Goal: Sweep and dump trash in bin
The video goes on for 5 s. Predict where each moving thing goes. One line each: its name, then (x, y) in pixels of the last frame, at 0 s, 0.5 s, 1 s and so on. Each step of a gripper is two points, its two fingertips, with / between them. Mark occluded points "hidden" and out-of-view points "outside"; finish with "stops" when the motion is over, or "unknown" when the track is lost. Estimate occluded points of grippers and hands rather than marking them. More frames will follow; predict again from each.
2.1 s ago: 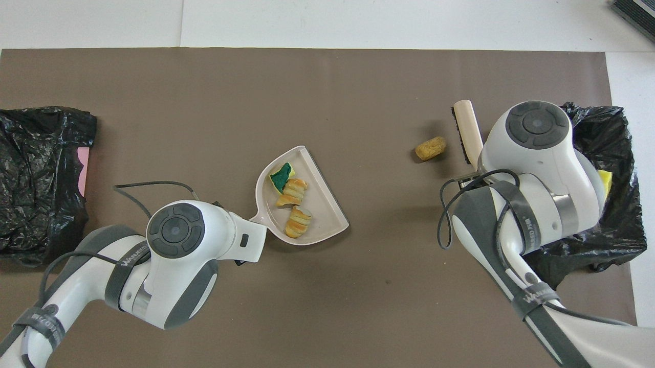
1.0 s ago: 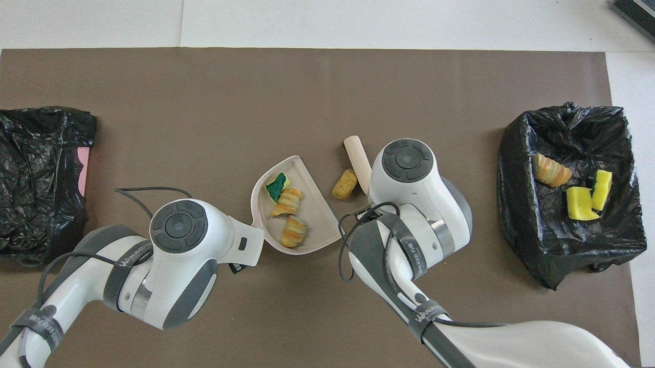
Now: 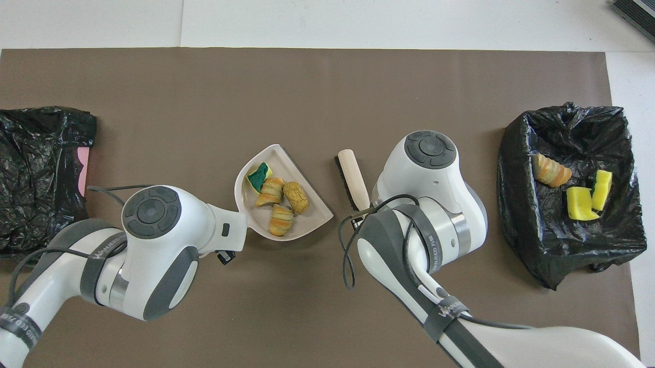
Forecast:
beige dustpan: (273, 198) (218, 174) (134, 155) (38, 157) (3, 179) hidden hidden hidden (0, 143) (56, 102) (174, 90)
beige hand brush: (363, 206) (353, 230) (313, 271) (302, 287) stops
golden brown nugget: (296, 196) (244, 168) (162, 142) (57, 143) hidden (0, 181) (8, 182) (6, 185) hidden (6, 185) hidden
green and yellow sponge piece: (259, 177) (201, 153) (112, 134) hidden hidden hidden hidden (11, 156) hidden (11, 156) hidden
small striped croissant: (270, 191) (216, 167) (132, 148) (28, 144) hidden hidden (27, 160) (29, 165) (30, 166) (30, 166) hidden
small striped croissant: (280, 220) (232, 195) (156, 173) (50, 175) hidden hidden (11, 213) stops
robot's left gripper: (226, 242)/(218, 232) (189, 216)/(179, 207) (92, 218)/(79, 210) outside outside outside outside outside outside outside (156, 155)/(139, 151)
robot's right gripper: (380, 230)/(370, 233) (367, 251)/(356, 253) (320, 303)/(309, 304) (309, 320)/(297, 320) (328, 301)/(292, 304) (376, 252)/(331, 263) (433, 206)/(384, 218) (520, 165)/(467, 178) (609, 151)/(550, 156) (647, 155)/(585, 156) (644, 165)/(584, 163)

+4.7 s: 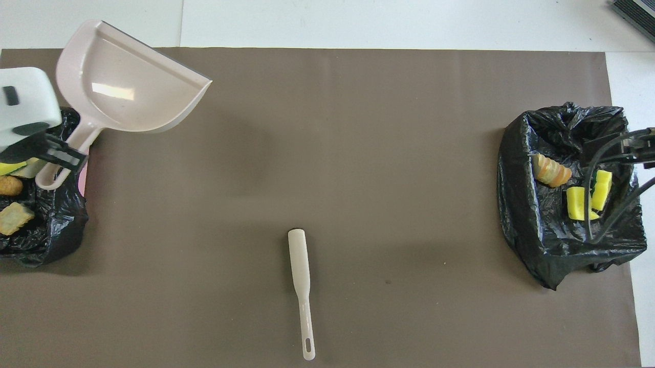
beige dustpan: (121, 90) (223, 90) (304, 118) (318, 132) (323, 143) stops
robot's left gripper: (73, 160)/(55, 151) (219, 151)/(203, 149) (304, 170)/(290, 169) (316, 181)/(303, 181) (324, 191)/(312, 190) (315, 179)/(276, 181) (245, 170)/(203, 175) (169, 177)/(124, 176) (113, 187)/(60, 182) (75, 195)/(13, 190) (71, 185)/(9, 181)
robot's right gripper: (648, 162)/(587, 161) (643, 165)/(583, 163) (641, 165)/(581, 164) (635, 167)/(576, 163) (636, 168)/(576, 162) (636, 168)/(576, 162) (636, 168)/(576, 162) (639, 168)/(579, 162) stops

